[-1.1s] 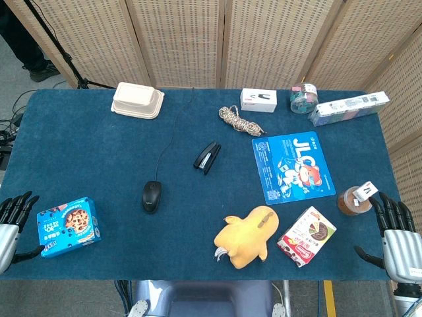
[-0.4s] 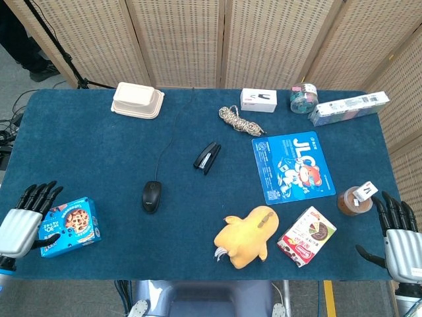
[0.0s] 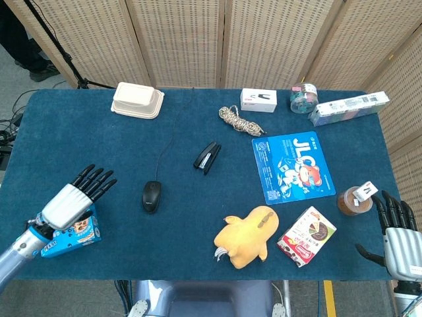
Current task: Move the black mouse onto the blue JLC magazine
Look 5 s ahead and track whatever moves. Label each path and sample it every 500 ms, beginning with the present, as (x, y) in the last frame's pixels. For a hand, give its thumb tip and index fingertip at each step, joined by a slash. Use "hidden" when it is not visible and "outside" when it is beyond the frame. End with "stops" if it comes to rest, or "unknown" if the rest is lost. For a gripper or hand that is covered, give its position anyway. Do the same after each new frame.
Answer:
black wired mouse: (152, 197) (152, 197) (152, 197) (157, 196) (182, 193) (212, 196) (216, 195) stops
left robot hand: (92, 213)/(117, 180) (142, 203)/(156, 191) (155, 205)/(171, 194) (160, 207)/(168, 200) (182, 207)/(190, 198) (214, 211)/(222, 201) (217, 207)/(226, 197) (192, 203)/(206, 183) (105, 197)/(114, 160) (50, 212)/(43, 169) (29, 216)/(15, 172)
right robot hand: (357, 244)/(371, 195) (361, 241)/(379, 192) (367, 238)/(388, 190) (367, 237)/(390, 190) (367, 238)/(390, 189) (369, 237)/(393, 189) (370, 237)/(395, 189) (365, 234)/(385, 186) (350, 222)/(357, 173) (297, 211)/(282, 166) (237, 198)/(217, 171)

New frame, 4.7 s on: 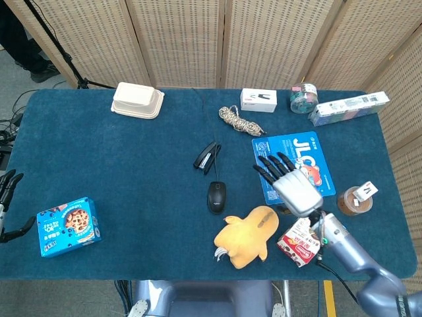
black wired mouse: (217, 197) (217, 197) (217, 197) (217, 197) (221, 195) (229, 189) (261, 166) (285, 162) (299, 165) (295, 165) (291, 162)
left robot hand: (34, 217)/(23, 174) (26, 215)/(11, 172) (27, 215)/(13, 172) (28, 215)/(14, 172) (30, 215)/(16, 172) (31, 216)/(18, 172) (34, 218)/(22, 174) (38, 218)/(29, 175) (42, 219)/(35, 176) stops
right robot hand: (276, 207)/(253, 166) (218, 193)/(199, 174) (214, 202)/(200, 189) (215, 204)/(203, 192) (218, 204)/(210, 193) (222, 202)/(212, 192) (252, 180)/(242, 171) (275, 177)/(264, 167) (289, 178)/(278, 167) (285, 178)/(274, 166) (285, 180)/(268, 168)

